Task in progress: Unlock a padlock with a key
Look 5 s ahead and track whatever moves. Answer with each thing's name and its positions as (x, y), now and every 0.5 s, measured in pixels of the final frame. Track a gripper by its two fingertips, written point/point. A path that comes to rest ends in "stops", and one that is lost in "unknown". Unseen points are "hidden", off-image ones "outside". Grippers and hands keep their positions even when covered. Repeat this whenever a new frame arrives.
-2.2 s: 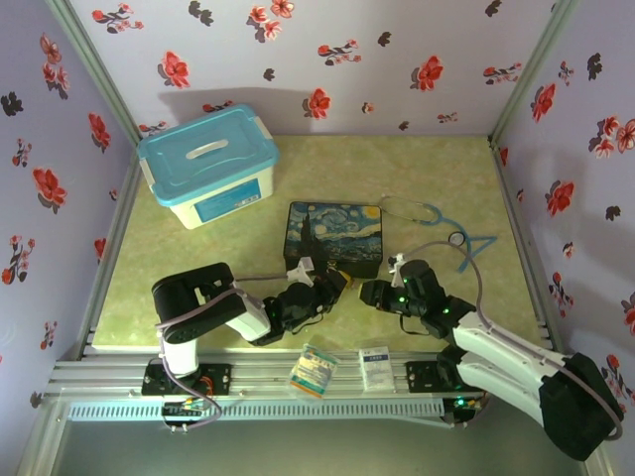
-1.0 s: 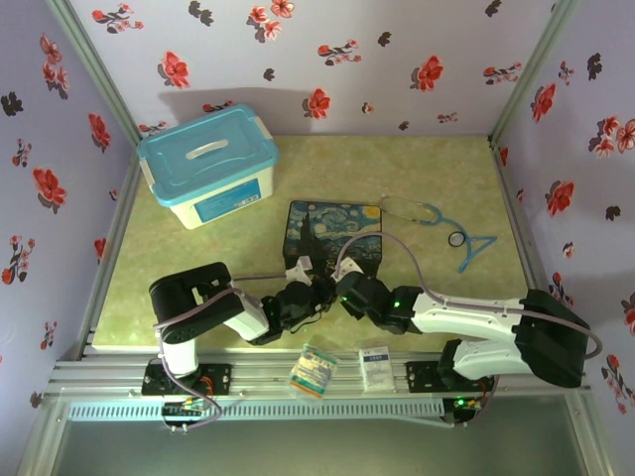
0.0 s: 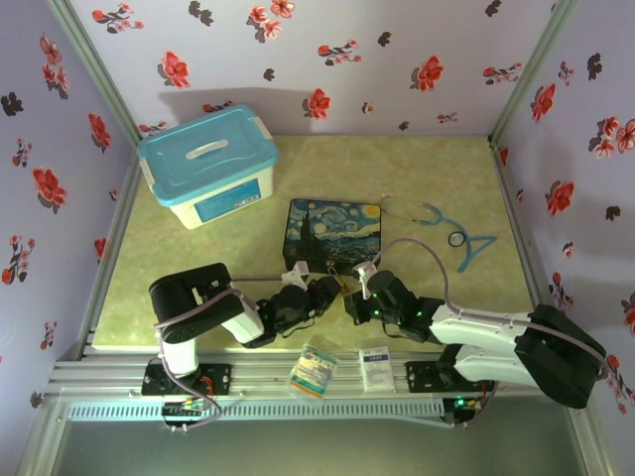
Starry Night tin box: (332, 237) (334, 235) (329, 233) (328, 232) (327, 233) (327, 234) (322, 234) stops
brass padlock: (337, 280) (338, 278) (326, 276) (323, 275) (323, 276) hidden hidden hidden hidden hidden (306, 286)
small key: (346, 294) (343, 294) (331, 296) hidden hidden hidden hidden hidden hidden hidden (302, 299)
robot's left gripper: (340, 284)/(342, 280) (341, 282)/(343, 281) (325, 278)/(327, 278) (325, 278)/(327, 278) (321, 282)/(328, 281) (319, 286)/(325, 286) (315, 286)/(321, 286) (307, 288)/(314, 289) (300, 288)/(305, 289) (300, 290)/(310, 292) (283, 262)/(314, 264)
robot's right gripper: (346, 299)/(347, 298) (343, 302)/(346, 301) (349, 291)/(363, 288) (363, 281)/(379, 281) (363, 279)/(378, 280) (363, 278)/(377, 279) (364, 280)/(378, 281) (364, 282)/(378, 283) (364, 282)/(378, 283) (364, 282)/(378, 283) (359, 278)/(374, 280)

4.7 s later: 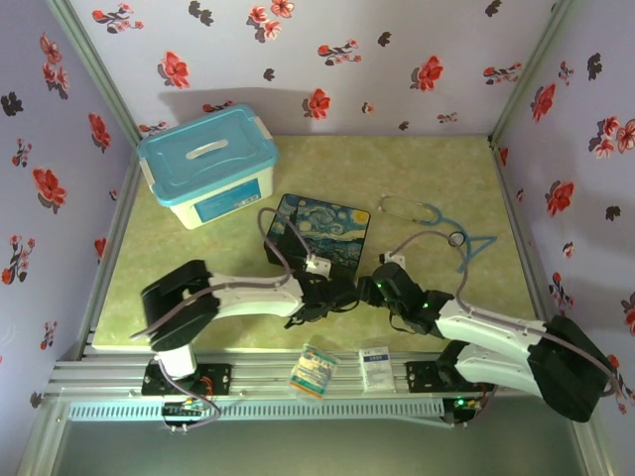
Starry Night tin box: (317, 235) (317, 235) (317, 235) (317, 235) (317, 235) (320, 236) (325, 236) (328, 231) (330, 227) stops
brass padlock: hidden (306, 286) (306, 286) (306, 286) (304, 285) (309, 287) (318, 285) (323, 279) (328, 272) (331, 269) (333, 267)
small key: hidden (302, 299) hidden hidden hidden (304, 303) (312, 303) (314, 294) (317, 285) (319, 282) (320, 279)
robot's left gripper: (301, 287)/(315, 291) (266, 259)/(298, 257) (254, 265)/(284, 258) (251, 269)/(281, 261) (252, 269)/(282, 260) (245, 236)/(278, 228) (267, 227)/(293, 225) (278, 225)/(291, 224) (279, 222)/(288, 221) (280, 221)/(289, 220) (276, 227)/(295, 222)
robot's right gripper: (364, 283)/(378, 284) (345, 285)/(362, 285) (298, 288)/(315, 286) (299, 287)/(310, 285) (300, 291)/(308, 290) (306, 291)/(308, 291) (319, 292)/(321, 293) (317, 283)/(319, 283) (326, 276)/(328, 277) (332, 270)/(333, 271) (328, 267)/(329, 268)

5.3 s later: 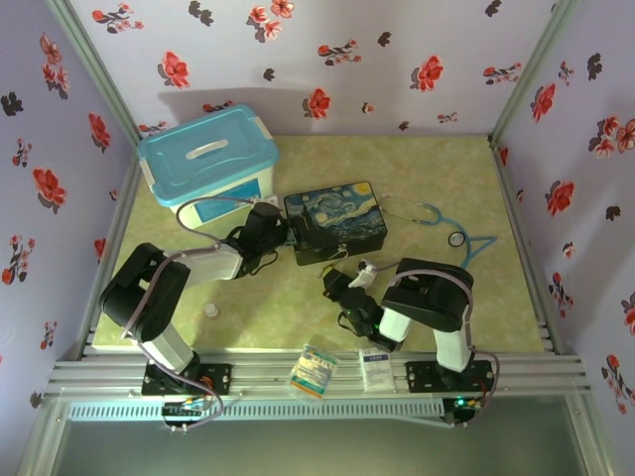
brass padlock: (334, 265) (336, 265) (340, 258) (341, 258) (349, 251) (356, 252) (360, 266) (372, 284) (382, 292) stops
small key: (321, 277) (323, 277) (327, 269) (327, 269) (335, 261) (344, 261) (351, 278) (367, 298) (381, 305) stops
robot's left gripper: (290, 225)/(302, 221) (290, 223)/(298, 221) (289, 222)/(297, 220) (280, 225)/(303, 218) (293, 222)/(304, 218) (290, 220)/(301, 216) (280, 206)/(294, 202) (270, 205)/(288, 202) (257, 206)/(278, 202) (221, 214)/(255, 209) (180, 234)/(217, 234)
robot's right gripper: (330, 269)/(332, 270) (334, 268)/(335, 269) (338, 261)/(339, 262) (337, 262)/(338, 263) (344, 259)/(345, 260) (360, 251)/(361, 252) (351, 274)/(353, 275) (371, 295)/(372, 296) (381, 296)/(391, 299) (396, 261)/(431, 268) (438, 240)/(473, 249)

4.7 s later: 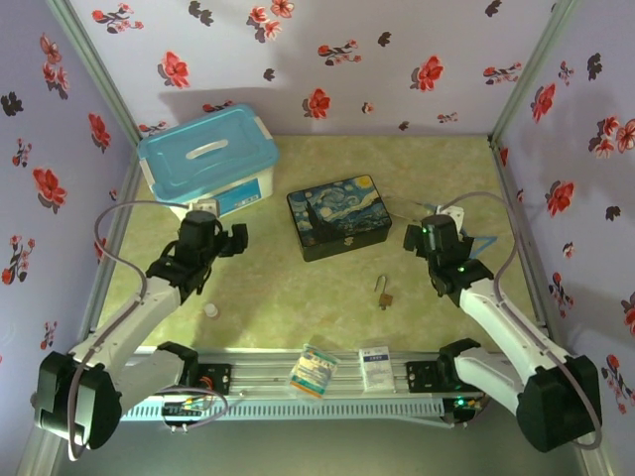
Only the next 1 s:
robot's left gripper: (198, 227)/(236, 224) (171, 233)/(207, 231) (169, 224)/(204, 220)
robot's right gripper: (419, 232)/(457, 239) (440, 230)/(475, 241) (437, 220)/(470, 230)

